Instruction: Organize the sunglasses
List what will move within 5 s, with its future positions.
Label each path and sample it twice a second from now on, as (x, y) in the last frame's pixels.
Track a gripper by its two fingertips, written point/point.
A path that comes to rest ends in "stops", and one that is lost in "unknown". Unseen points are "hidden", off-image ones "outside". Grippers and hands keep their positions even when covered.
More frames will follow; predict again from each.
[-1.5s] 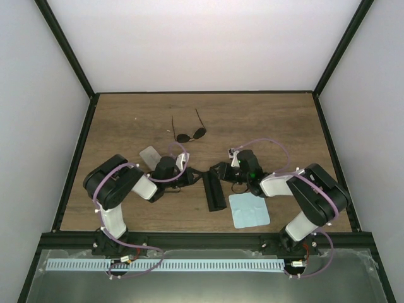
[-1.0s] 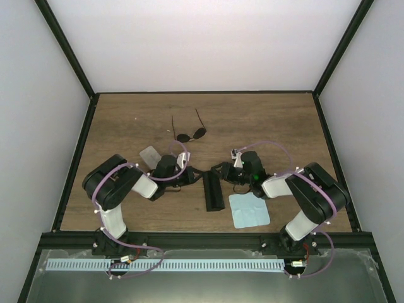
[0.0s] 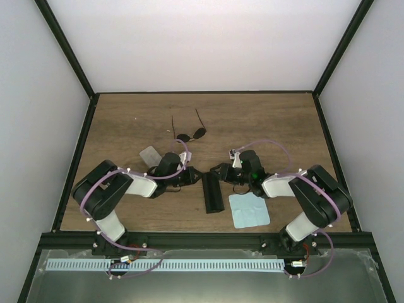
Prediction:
black folding glasses case: (213, 192) (210, 194) (208, 196) (207, 196) (207, 196) (209, 194) (212, 192) (215, 190) (216, 187) (213, 180) (211, 173)
left gripper: (203, 174)/(203, 176) (201, 173)/(201, 176) (199, 172)/(199, 175) (198, 177)/(198, 180) (202, 177)/(201, 182) (205, 175)/(205, 181) (209, 173)/(208, 178) (212, 171)/(212, 177) (213, 170)/(212, 175) (210, 168)/(209, 173) (207, 166)/(207, 171)
right gripper: (210, 169)/(213, 175) (206, 171)/(210, 176) (203, 172)/(206, 177) (201, 171)/(204, 176) (200, 170)/(203, 175) (203, 170)/(206, 175) (208, 169)/(210, 176) (215, 173)/(217, 181) (222, 177)/(223, 187) (220, 170)/(221, 181) (218, 163)/(218, 174)

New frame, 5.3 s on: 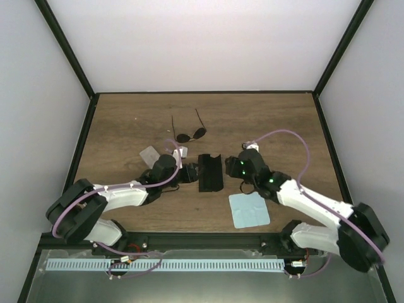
light blue cleaning cloth: (249, 210) (249, 210) (249, 210) (249, 210) (249, 210) (248, 210) (246, 210) (243, 208) (240, 204) stops
right gripper: (225, 160)/(226, 172) (230, 172)/(230, 184) (235, 184)/(234, 196) (239, 196)/(239, 207) (238, 198)/(238, 210) (238, 199)/(237, 210) (237, 199)/(236, 209) (236, 198)/(236, 206) (236, 195)/(235, 202) (235, 191)/(235, 198) (240, 193)/(239, 200)

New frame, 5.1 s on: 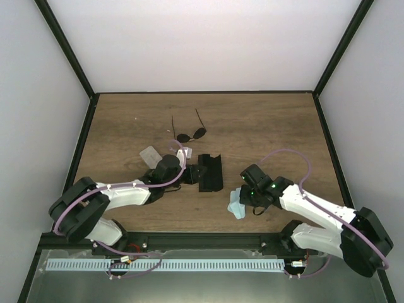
black folding glasses case: (211, 173) (211, 173) (211, 173) (211, 173) (212, 175) (208, 175) (204, 174) (202, 174) (198, 173) (188, 176) (178, 180)
light blue cleaning cloth: (239, 203) (239, 203) (240, 204) (240, 204) (240, 204) (240, 204) (240, 204) (241, 204) (239, 191) (229, 182) (220, 180)
left gripper: (207, 167)/(206, 172) (212, 170)/(211, 174) (228, 175)/(225, 180) (244, 180)/(239, 186) (249, 187)/(241, 194) (243, 182)/(236, 189) (242, 183)/(234, 190) (247, 189)/(237, 197) (239, 179)/(233, 186) (225, 173)/(222, 181) (213, 173)/(212, 181)
right gripper: (241, 194)/(240, 201) (241, 194)/(241, 201) (243, 196)/(242, 203) (244, 198)/(243, 206) (245, 199)/(244, 206) (245, 199)/(244, 206) (246, 199)/(244, 206) (246, 199)/(244, 206) (242, 196)/(241, 204) (234, 188)/(233, 196) (226, 182)/(224, 189)

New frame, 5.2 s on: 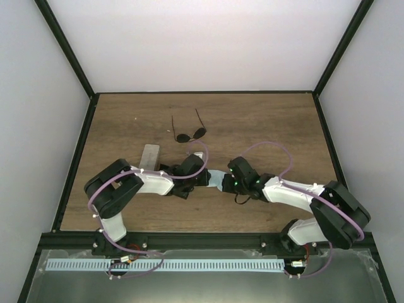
left gripper: (211, 174)/(210, 181) (208, 176)/(206, 183) (204, 179)/(203, 185) (197, 174)/(196, 186) (195, 173)/(194, 186) (194, 173)/(193, 186) stops
right gripper: (223, 181)/(222, 188) (220, 181)/(219, 188) (227, 182)/(225, 189) (216, 178)/(216, 186) (212, 177)/(212, 185) (211, 174)/(210, 182) (210, 173)/(210, 181) (214, 179)/(213, 187) (217, 185)/(217, 192) (212, 188)/(212, 196) (210, 190)/(211, 197)

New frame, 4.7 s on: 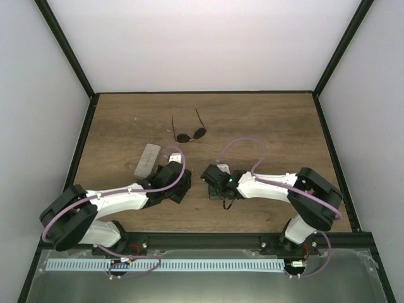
left gripper: (191, 172)/(191, 186) (191, 172)/(190, 185) (193, 174)/(191, 187) (202, 177)/(195, 191) (214, 184)/(207, 196) (217, 183)/(211, 196) (218, 182)/(213, 196) (218, 181)/(213, 194) (216, 179)/(212, 190) (217, 175)/(214, 184) (220, 170)/(218, 179)
right gripper: (210, 190)/(211, 198) (210, 189)/(211, 197) (211, 185)/(212, 193) (213, 178)/(214, 185) (213, 177)/(214, 184) (213, 176)/(213, 184) (213, 176)/(213, 184) (213, 176)/(213, 183) (215, 168)/(217, 179) (220, 171)/(222, 184) (220, 186)/(222, 198)

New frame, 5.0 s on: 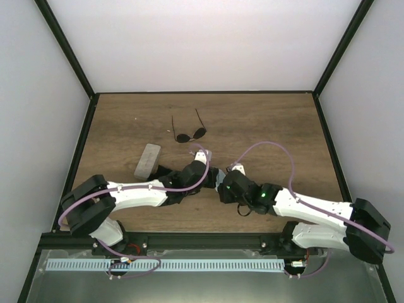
light blue cleaning cloth: (221, 181) (220, 180) (219, 178) (218, 178) (217, 177) (216, 177) (215, 176) (214, 176) (219, 175) stops
left gripper: (220, 170)/(218, 179) (218, 170)/(217, 179) (216, 169)/(215, 178) (214, 168)/(213, 178) (213, 168)/(212, 177) (212, 168)/(211, 178) (215, 178)/(212, 190) (212, 197)/(214, 210) (203, 196)/(219, 209) (210, 193)/(225, 206) (214, 188)/(227, 200)
right gripper: (218, 187)/(221, 199) (215, 186)/(217, 198) (210, 184)/(213, 196) (206, 181)/(209, 193) (202, 178)/(206, 189) (203, 175)/(207, 186) (207, 175)/(210, 182) (211, 176)/(213, 183) (218, 179)/(219, 186) (222, 181)/(223, 188) (221, 181)/(222, 189)

